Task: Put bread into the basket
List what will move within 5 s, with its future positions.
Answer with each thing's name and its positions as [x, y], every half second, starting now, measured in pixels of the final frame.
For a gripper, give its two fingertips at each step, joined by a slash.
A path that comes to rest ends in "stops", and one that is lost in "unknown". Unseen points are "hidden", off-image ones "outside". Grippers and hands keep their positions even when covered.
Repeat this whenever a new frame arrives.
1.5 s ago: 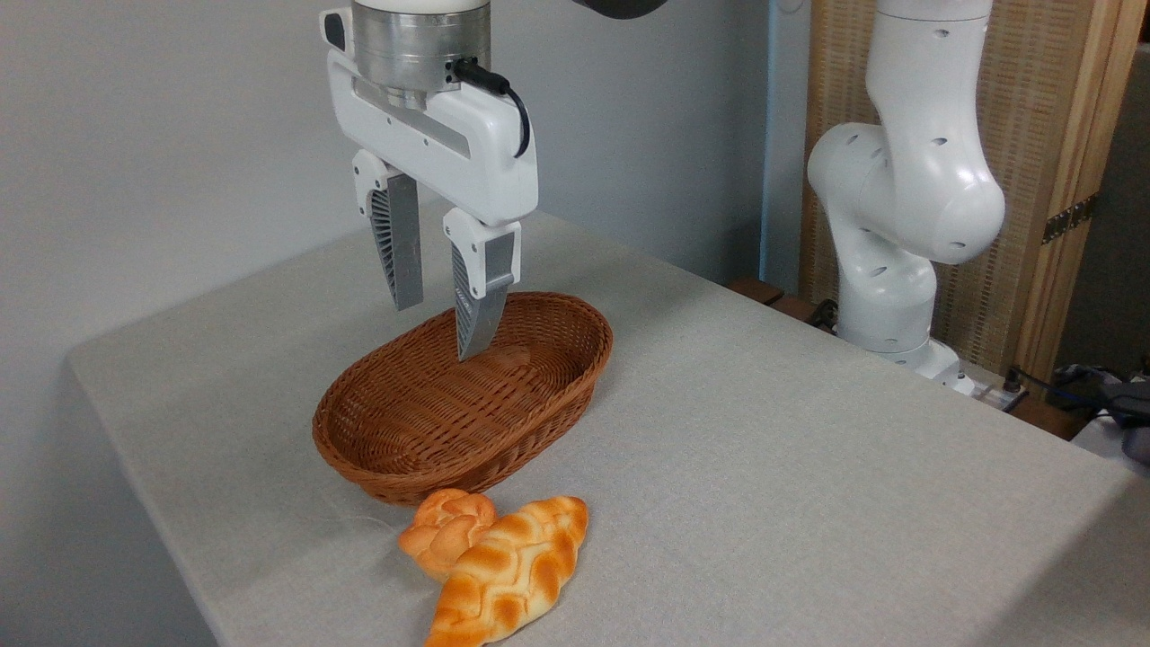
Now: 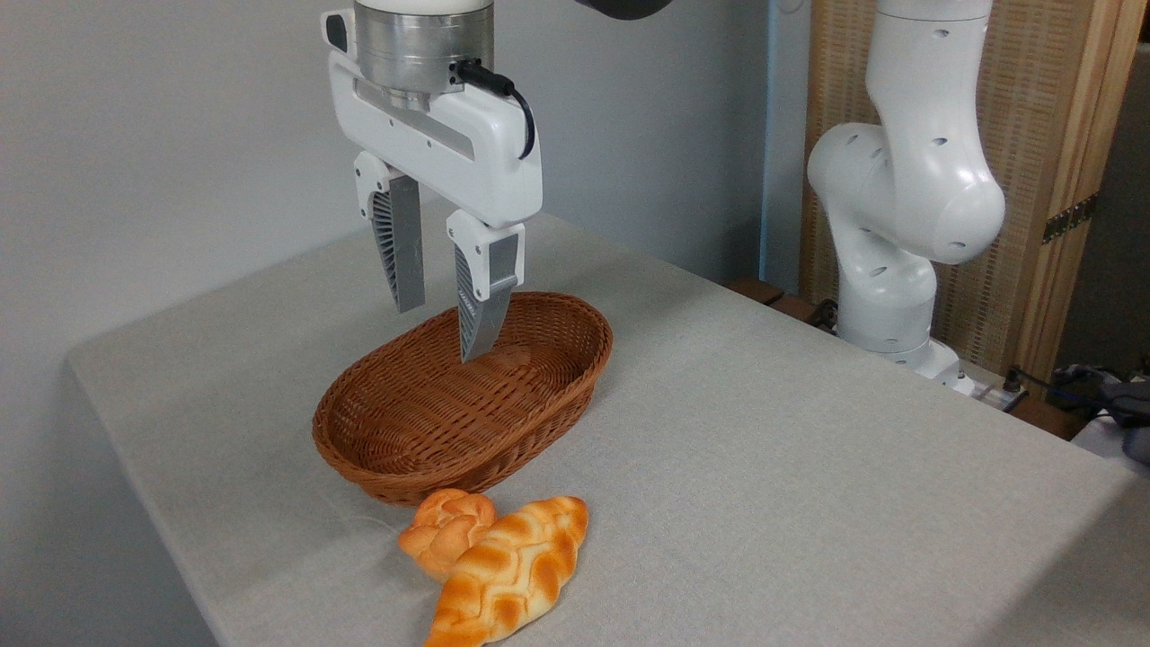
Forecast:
long braided bread loaf: [509, 573] [509, 573] [509, 573] [509, 573] [508, 574] [508, 576] [507, 578] [507, 579] [508, 580] [504, 579] [441, 519]
robot gripper: [410, 309]/[469, 361] [416, 316]/[481, 366] [424, 336]/[499, 387] [450, 434]/[528, 483] [469, 495]/[545, 545] [480, 520]/[552, 573] [491, 545]/[560, 602] [499, 559]/[553, 607] [504, 565]/[538, 597] [494, 560]/[525, 588] [436, 494]/[465, 523]

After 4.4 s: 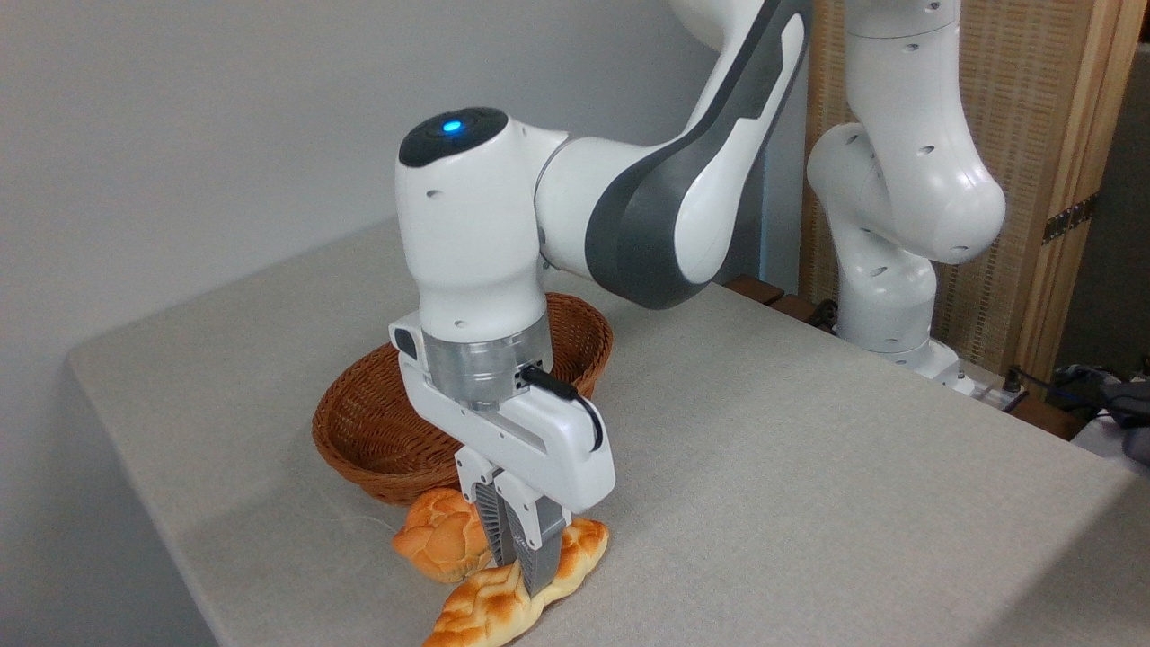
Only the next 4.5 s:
long braided bread loaf: [516, 588] [456, 543] [379, 422] [391, 390] [401, 365] [433, 415] [440, 428] stops
robot gripper: [505, 571]/[535, 598] [451, 516]/[482, 546] [376, 404]/[399, 430] [385, 372]/[409, 397] [391, 347]/[418, 371] [381, 343]/[433, 376] [370, 339]/[427, 379] [343, 338]/[408, 385] [361, 339]/[422, 392] [367, 338]/[424, 394]

